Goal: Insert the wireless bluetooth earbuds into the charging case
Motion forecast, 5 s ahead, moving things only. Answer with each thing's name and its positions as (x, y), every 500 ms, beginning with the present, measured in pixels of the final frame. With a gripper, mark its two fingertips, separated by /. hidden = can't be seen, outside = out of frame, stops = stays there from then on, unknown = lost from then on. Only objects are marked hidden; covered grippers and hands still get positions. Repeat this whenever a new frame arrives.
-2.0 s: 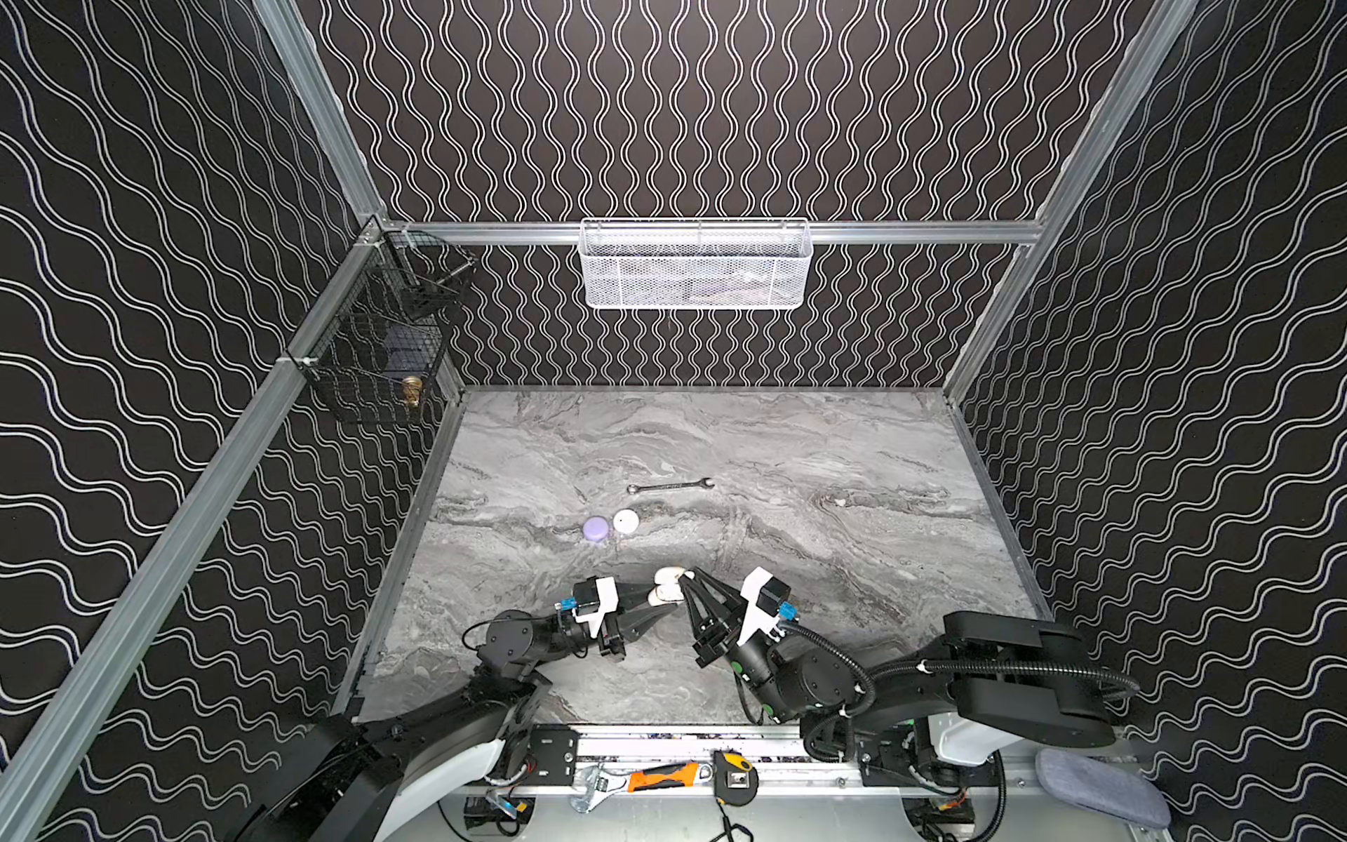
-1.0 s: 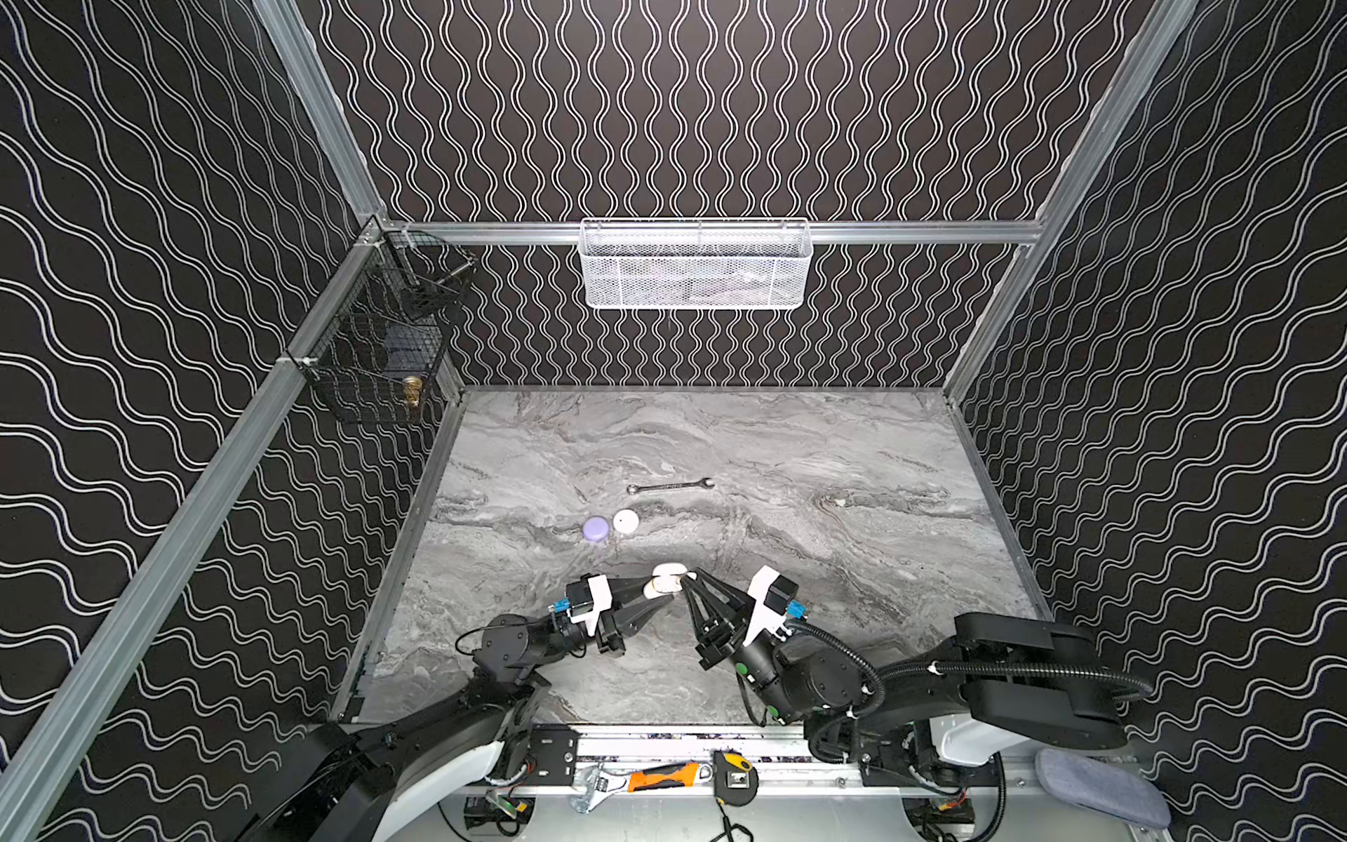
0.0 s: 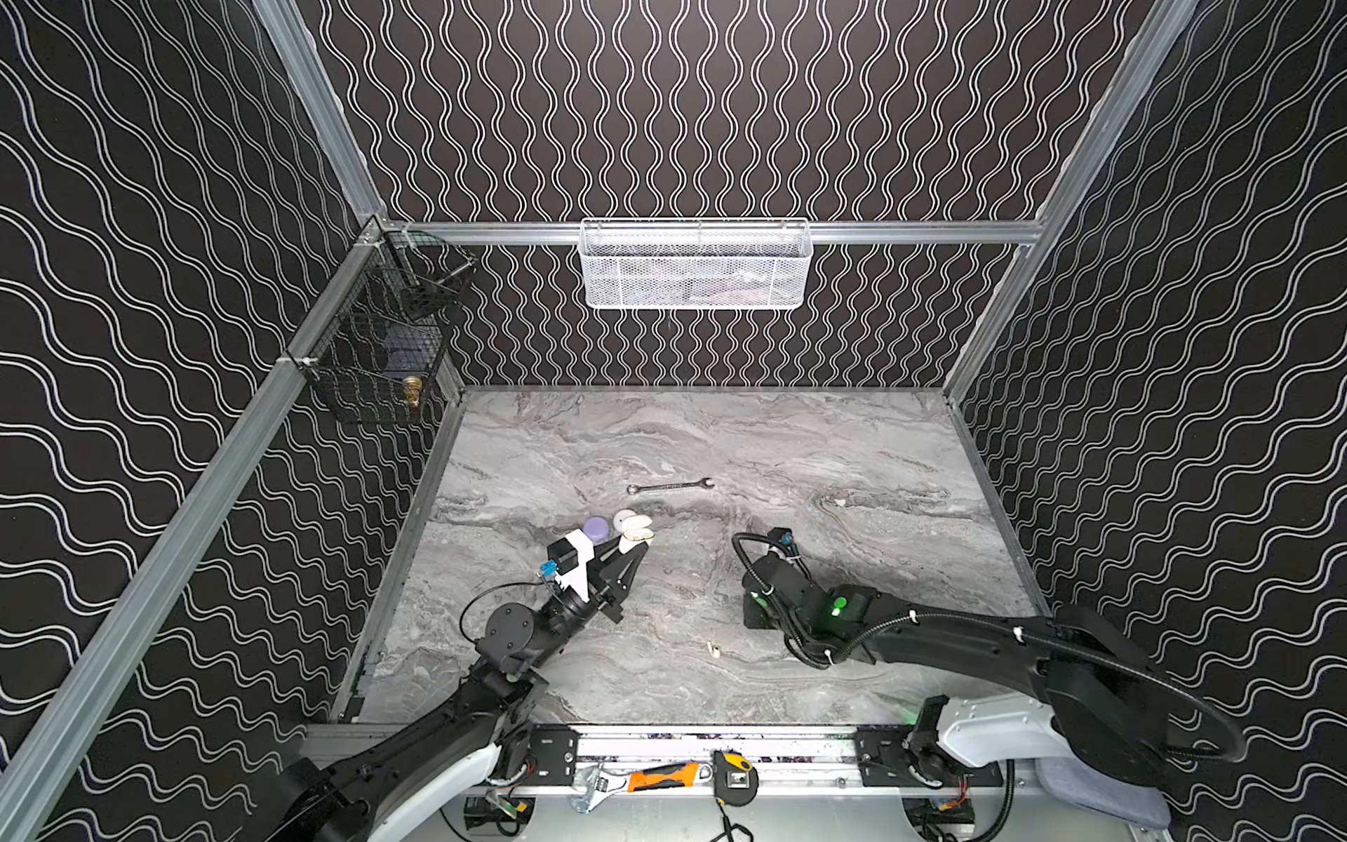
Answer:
white charging case: (636, 530) (631, 528) (632, 529) (633, 532) (633, 534) (633, 537) (633, 537) (634, 538) (639, 546) (644, 557) (648, 568)
robot's left gripper: (635, 535)/(643, 542) (630, 534)/(639, 541) (629, 534)/(638, 540) (632, 537)/(640, 545) (627, 535)/(634, 543) (633, 539)/(641, 548) (632, 540)/(639, 549) (635, 540)/(642, 549) (643, 549)/(649, 559) (643, 554)/(649, 566) (650, 571)/(654, 585)
robot's right gripper: (748, 592)/(756, 592) (740, 606)/(755, 606) (733, 605)/(766, 602) (729, 609)/(757, 599) (732, 620)/(755, 610) (742, 617)/(757, 612) (744, 613)/(757, 609) (749, 609)/(756, 607) (710, 549)/(717, 546) (693, 554)/(699, 549) (680, 552)/(686, 546)

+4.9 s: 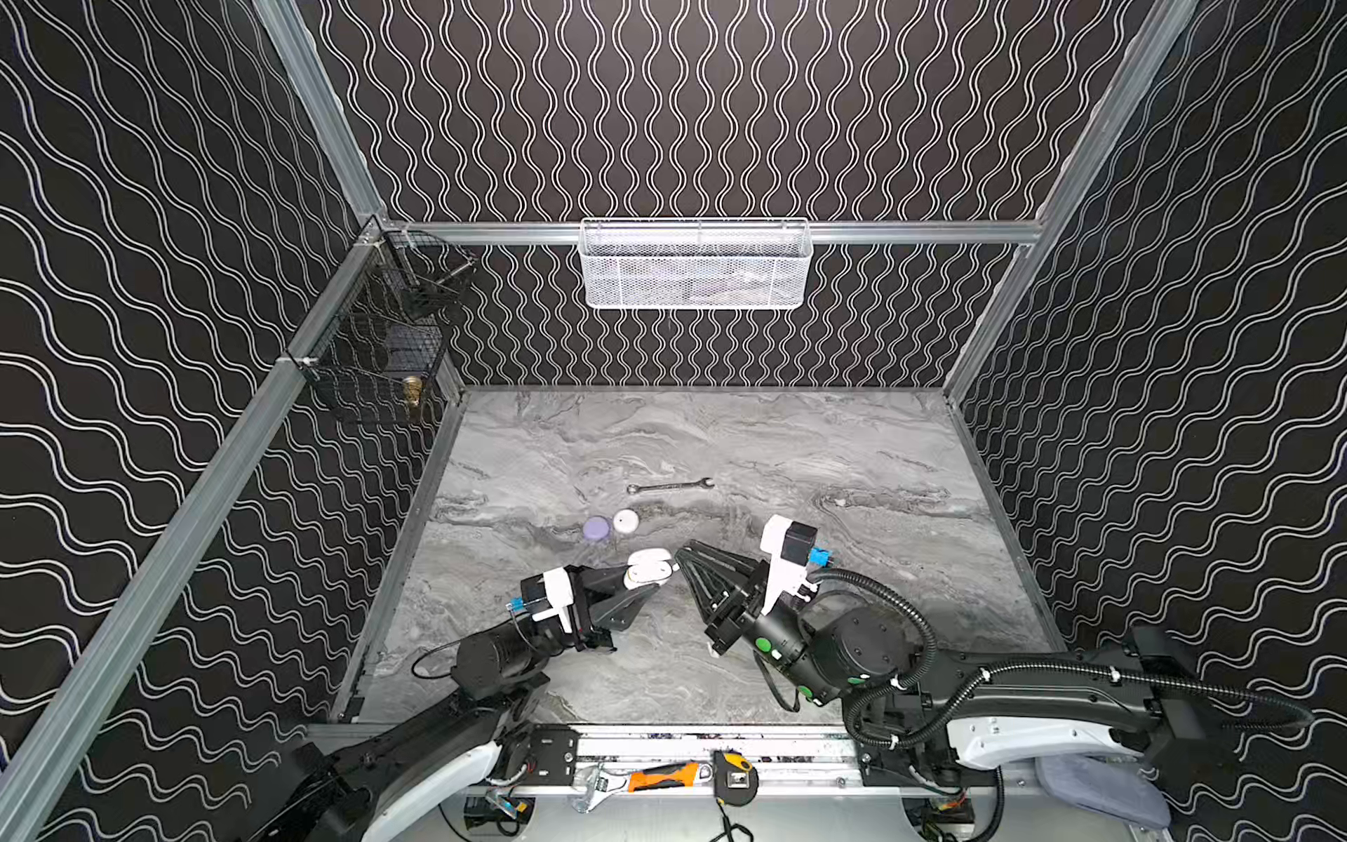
white charging case: (648, 566) (649, 574) (649, 577) (647, 577) (643, 577) (639, 577) (638, 570) (647, 556) (668, 574) (681, 584) (684, 598)
robot's left gripper: (649, 568)/(653, 582) (650, 574)/(653, 589) (653, 579)/(657, 593) (649, 579)/(652, 593) (646, 577)/(650, 592) (643, 575)/(647, 589) (641, 564)/(646, 577) (645, 550)/(650, 557) (671, 577)/(676, 581) (681, 584)/(685, 593) (686, 597)/(688, 607)
robot's right gripper: (681, 551)/(687, 545) (674, 561)/(679, 555) (671, 556)/(677, 550) (673, 562)/(679, 556) (668, 560)/(675, 554) (664, 560)/(671, 554) (649, 579)/(655, 572) (724, 580)/(731, 577) (763, 652)/(770, 652) (727, 620)/(764, 608) (698, 612)/(722, 587)

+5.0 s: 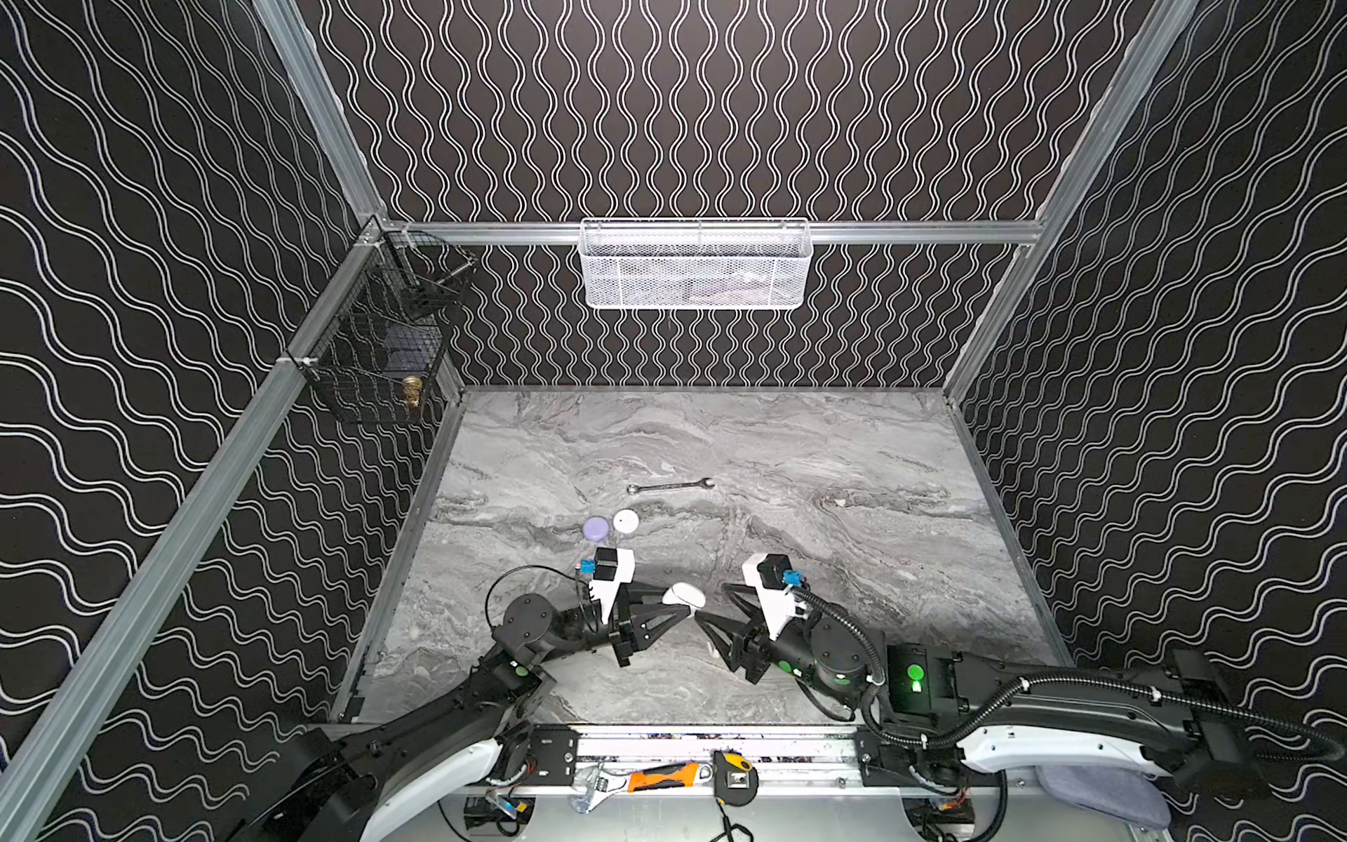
white charging case: (684, 598) (684, 604) (684, 608) (684, 602) (684, 608) (684, 613) (685, 621) (695, 672) (758, 701) hidden hidden
robot's left gripper: (686, 597)/(688, 607) (687, 606)/(688, 616) (685, 603)/(686, 614) (685, 602)/(686, 614) (688, 610)/(687, 623) (687, 614)/(686, 628) (690, 609)/(689, 632) (696, 633)/(696, 638) (643, 545)/(666, 562) (615, 558)/(639, 564) (618, 570)/(642, 579)
robot's right gripper: (698, 612)/(722, 587) (699, 587)/(719, 570) (722, 576)/(743, 559) (686, 623)/(698, 598) (694, 626)/(699, 612) (689, 629)/(693, 612) (696, 627)/(698, 617) (709, 616)/(709, 616) (725, 591)/(743, 574) (742, 670)/(787, 654) (792, 704)/(846, 702)

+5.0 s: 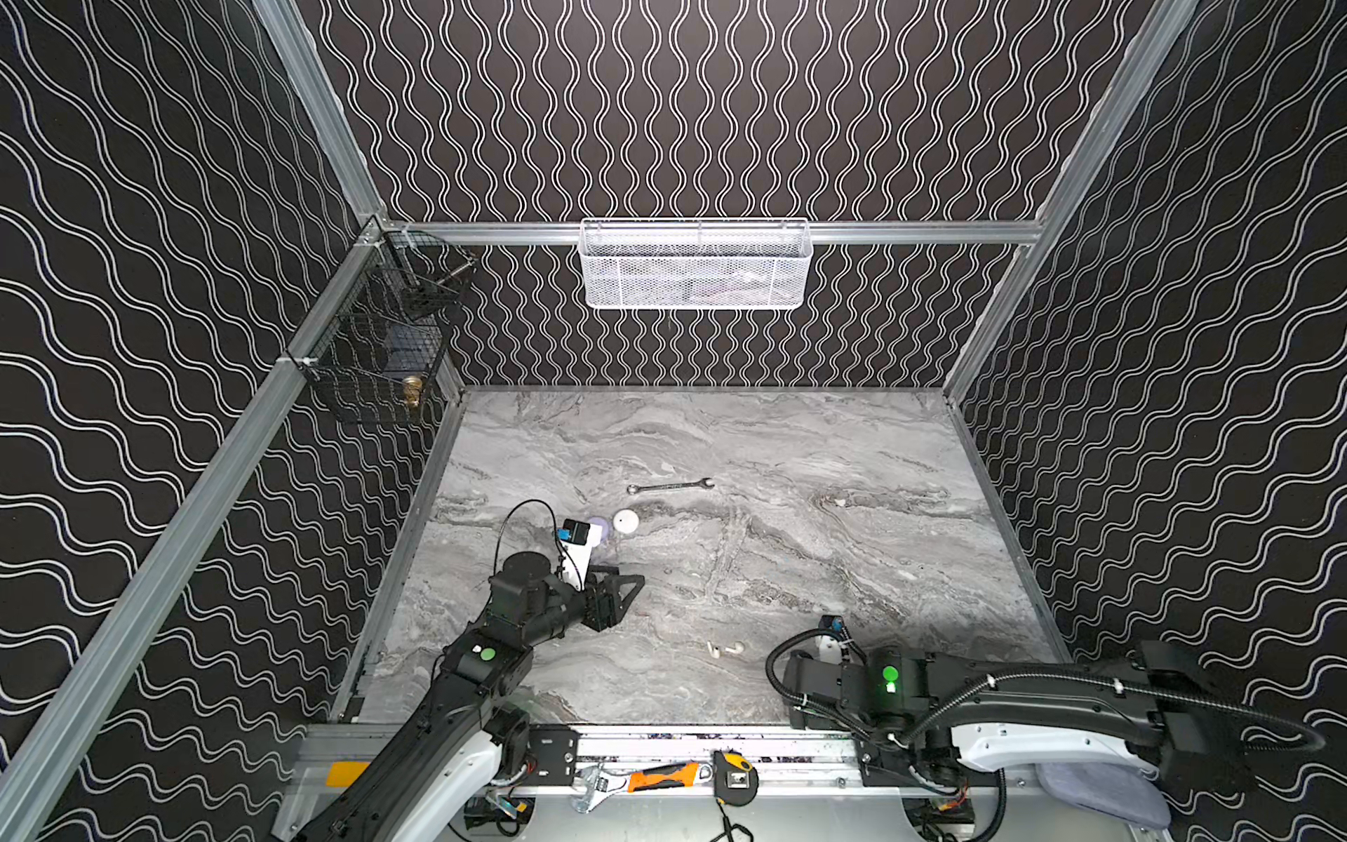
white charging case: hidden hidden hidden hidden hidden (739, 638) (726, 625) (724, 643) (719, 653) stops
robot's left gripper: (619, 571)/(642, 579) (625, 574)/(647, 583) (626, 574)/(647, 582) (627, 573)/(648, 582) (655, 496)/(670, 519) (697, 512)/(687, 543) (718, 617)/(698, 639) (721, 632)/(698, 650) (725, 645)/(702, 658) stops
robot's right gripper: (791, 704)/(844, 702) (762, 687)/(802, 685) (740, 683)/(787, 674) (750, 700)/(781, 691) (739, 671)/(760, 665) (734, 646)/(745, 629) (717, 638)/(718, 612) (723, 660)/(720, 631) (714, 672)/(711, 642) stops

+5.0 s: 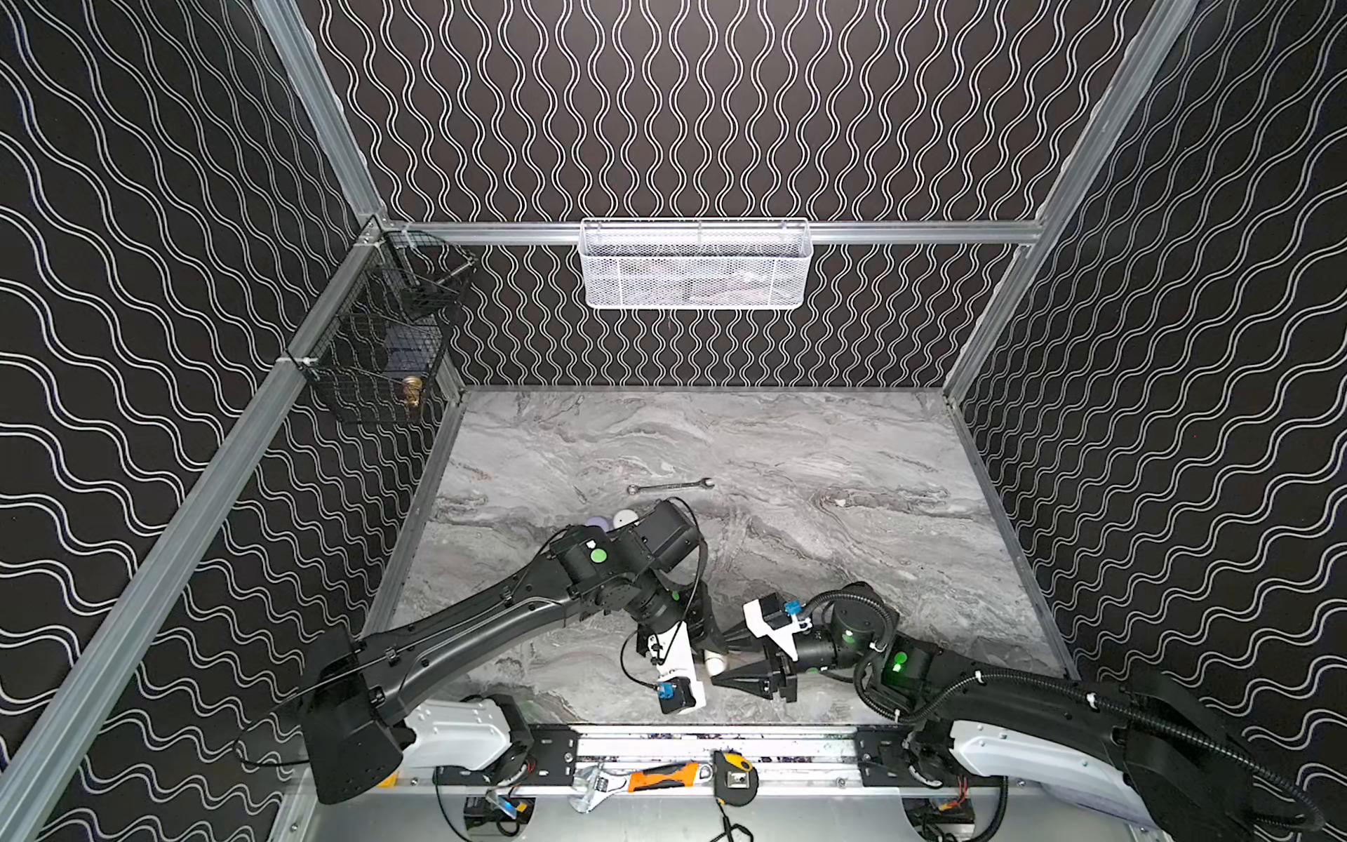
white charging case: (716, 663) (714, 665) (739, 650) (726, 604) (720, 621) (713, 638) (706, 647) (690, 620) stops
robot's left gripper: (726, 650)/(709, 658) (724, 653)/(709, 660) (736, 637)/(729, 643) (719, 602)/(722, 614) (714, 633)/(716, 644) (704, 649)/(705, 661) (701, 657)/(702, 669) (681, 612)/(683, 620) (680, 621)/(681, 631) stops
robot's right gripper: (713, 677)/(709, 647) (712, 680)/(707, 650) (722, 679)/(719, 621) (755, 653)/(763, 590) (719, 641)/(733, 586) (714, 622)/(725, 591) (717, 590)/(739, 560) (751, 626)/(772, 610) (691, 622)/(711, 600) (691, 597)/(707, 582) (691, 586)/(721, 564)

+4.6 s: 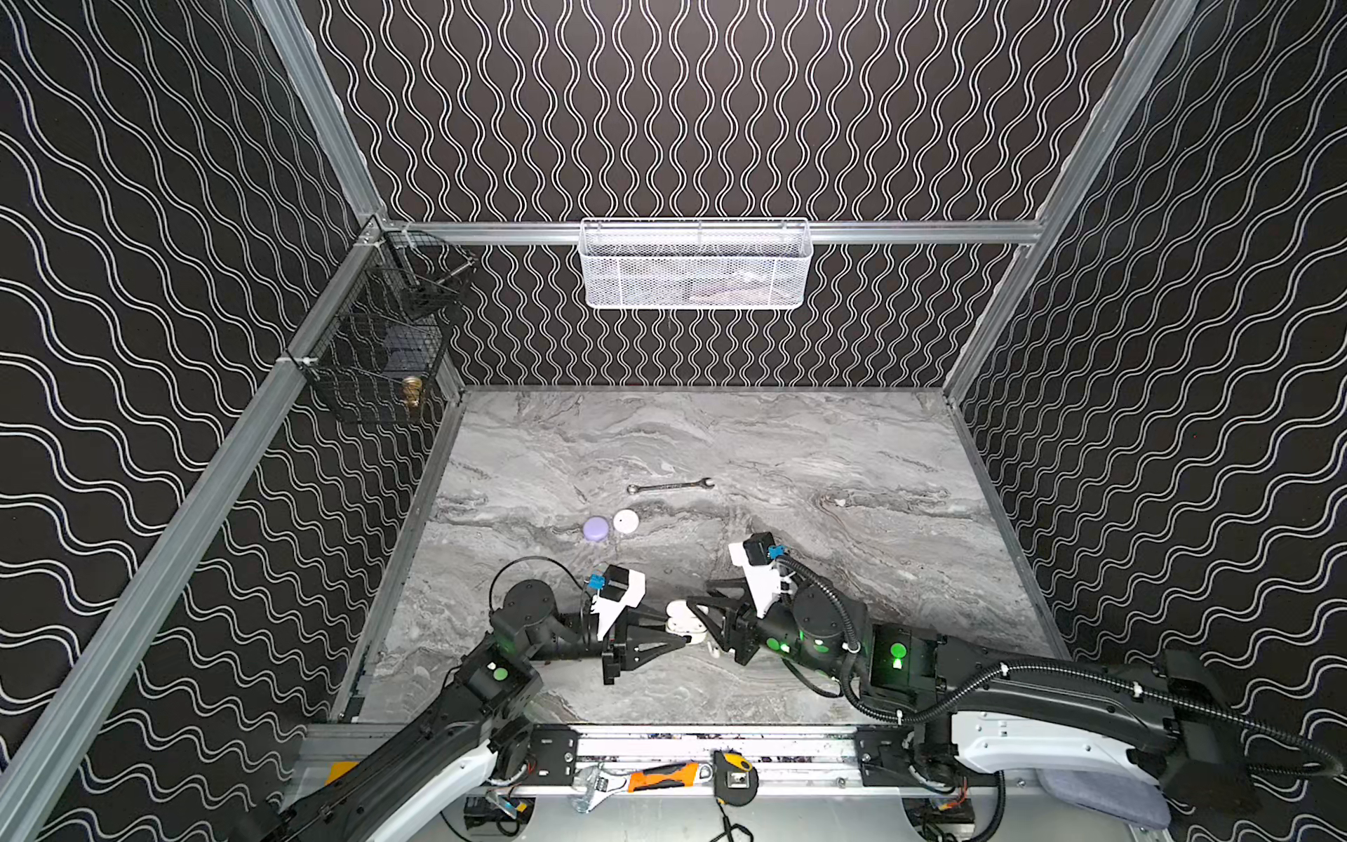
white charging case: (684, 619) (680, 617) (676, 616) (671, 614) (669, 610) (657, 599) (652, 598) (652, 598) (652, 599) (655, 596) (664, 584)
robot's left gripper: (683, 629)/(684, 639) (683, 628)/(684, 637) (671, 625)/(674, 633) (668, 626)/(671, 634) (668, 622)/(672, 630) (652, 609)/(657, 617) (650, 610)/(655, 617) (649, 610)/(654, 617) (649, 610)/(654, 618) (651, 610)/(656, 617) (663, 591)/(667, 600)
robot's right gripper: (689, 598)/(705, 583) (698, 578)/(729, 559) (734, 640)/(762, 637) (725, 661)/(748, 662) (702, 636)/(720, 636) (710, 627)/(725, 625) (719, 633)/(739, 629) (712, 635)/(731, 630) (717, 630)/(726, 628) (714, 614)/(722, 613) (702, 555)/(711, 553)

